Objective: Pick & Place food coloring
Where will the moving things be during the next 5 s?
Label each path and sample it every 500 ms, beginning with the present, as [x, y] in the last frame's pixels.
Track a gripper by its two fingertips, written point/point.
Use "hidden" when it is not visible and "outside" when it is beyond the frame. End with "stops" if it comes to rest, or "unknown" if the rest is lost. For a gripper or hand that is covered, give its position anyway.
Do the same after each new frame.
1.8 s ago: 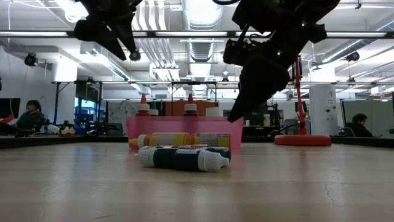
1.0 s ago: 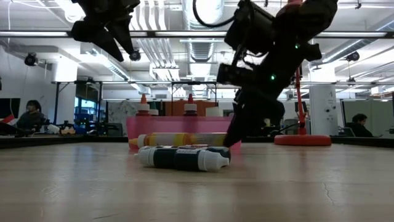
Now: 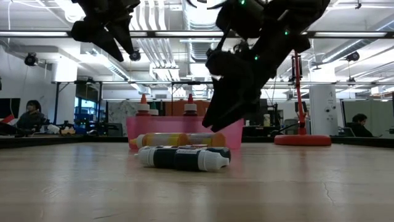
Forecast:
yellow food coloring bottle: [200, 141] [201, 136] [201, 131] [202, 97] [204, 57] [205, 43] [204, 42] [204, 41] [202, 45] [197, 54] [187, 72]
robot's left gripper: [123, 58]/[131, 54] [123, 58]/[131, 54] [123, 58]/[131, 54] [131, 54]/[140, 47] [171, 29]/[176, 16] [183, 35]/[188, 22] [187, 43]/[193, 29] [189, 40]/[193, 27] [190, 38]/[193, 31] [186, 49]/[189, 43] [177, 60]/[180, 59]
robot's right gripper: [204, 128]/[212, 132] [201, 149]/[210, 151] [214, 149]/[217, 148] [213, 104]/[216, 106] [212, 57]/[216, 61] [211, 49]/[215, 54] [211, 48]/[214, 53] [211, 49]/[214, 54] [211, 50]/[215, 55] [224, 60]/[232, 64] [237, 64]/[246, 67]

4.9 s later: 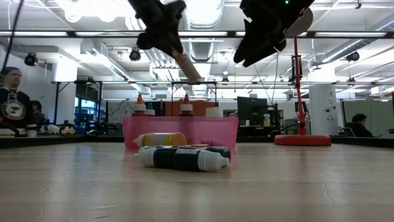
yellow food coloring bottle: [187, 67] [186, 96] [184, 115] [184, 121] stops
robot's left gripper: [177, 55]/[180, 52] [181, 80]/[182, 81] [185, 102]/[186, 103] [180, 112]/[182, 112] [179, 107]/[181, 109] [175, 63]/[173, 61] [141, 103]/[129, 104] [157, 125]/[146, 130] [147, 140]/[137, 145] [141, 143]/[132, 147] [140, 145]/[132, 149]
robot's right gripper: [235, 63]/[244, 66] [253, 70]/[261, 73] [263, 74]/[271, 78] [263, 74]/[271, 78] [263, 74]/[270, 78] [260, 72]/[265, 75] stops

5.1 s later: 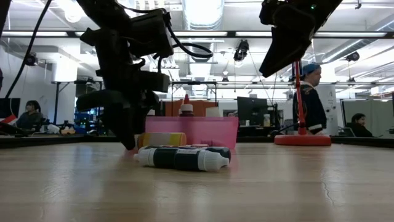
yellow food coloring bottle: [155, 141] [103, 126] [1, 112] hidden hidden hidden hidden hidden hidden hidden hidden
robot's left gripper: [139, 145]/[133, 149] [82, 125]/[78, 124] outside outside outside outside outside outside outside outside outside
robot's right gripper: [261, 73]/[264, 77] [260, 73]/[263, 76] [260, 72]/[263, 76] [260, 73]/[263, 76] [262, 76]/[265, 79] [263, 78]/[265, 81] [266, 83]/[268, 85] stops

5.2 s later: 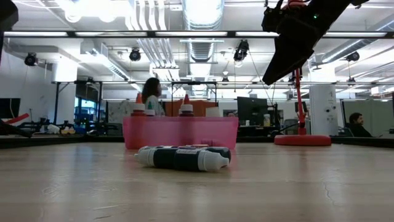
yellow food coloring bottle: hidden hidden hidden hidden hidden [135, 71] [152, 104] [150, 116] [150, 122] stops
robot's left gripper: outside outside outside outside [34, 36]/[34, 32] [140, 50]/[142, 48] [148, 90]/[149, 90] [147, 106]/[147, 106] [146, 109]/[146, 109] [147, 98]/[147, 98] [152, 48]/[151, 46]
robot's right gripper: [264, 82]/[266, 84] [264, 82]/[266, 84] [263, 81]/[265, 84] [262, 81]/[265, 83] [262, 76]/[266, 80] [262, 72]/[266, 77] [261, 73]/[266, 78] [262, 74]/[267, 79] [263, 76]/[267, 80] [263, 76]/[267, 80] [263, 66]/[257, 73]

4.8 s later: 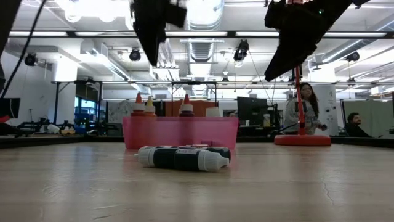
small red food coloring bottle: [193, 152] [193, 152] [193, 152] [193, 152] [193, 152] [193, 152] [193, 152] [193, 152] [195, 150] [193, 126] [195, 64]
small dark food coloring bottle: [161, 154] [161, 154] [161, 154] [161, 154] [161, 154] [157, 154] [151, 154] [144, 155] [142, 155] stops
robot's left gripper: [153, 67]/[152, 66] [145, 13]/[146, 9] outside outside [102, 23]/[101, 19] [94, 33]/[93, 28] [93, 34]/[92, 30] [93, 35]/[92, 30] [93, 35]/[92, 30] [93, 35]/[92, 30] [89, 37]/[86, 33]
robot's right gripper: [266, 77]/[266, 80] [224, 64]/[222, 75] [181, 77]/[192, 96] [213, 71]/[220, 79] [233, 94]/[231, 97] [202, 141]/[204, 140] [181, 148]/[187, 150] [176, 157]/[183, 156] [181, 157]/[184, 157] [178, 129]/[180, 131] [188, 55]/[191, 57]

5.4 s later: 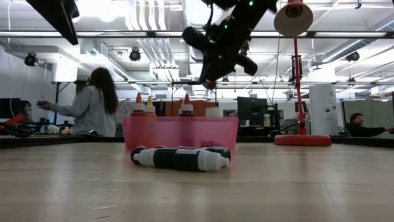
robot's left gripper: [75, 42]/[72, 39] [82, 46]/[81, 43] [81, 62]/[83, 60] [80, 60]/[82, 58] [82, 62]/[84, 60] stops
robot's right gripper: [202, 83]/[205, 84] [208, 108]/[213, 110] [199, 95]/[210, 97] [206, 73]/[210, 82] [220, 80]/[227, 94] [244, 130]/[251, 137] [237, 160]/[245, 162] [203, 146]/[215, 152] [189, 144]/[206, 151] [200, 157]/[214, 161] [207, 162]/[212, 161]

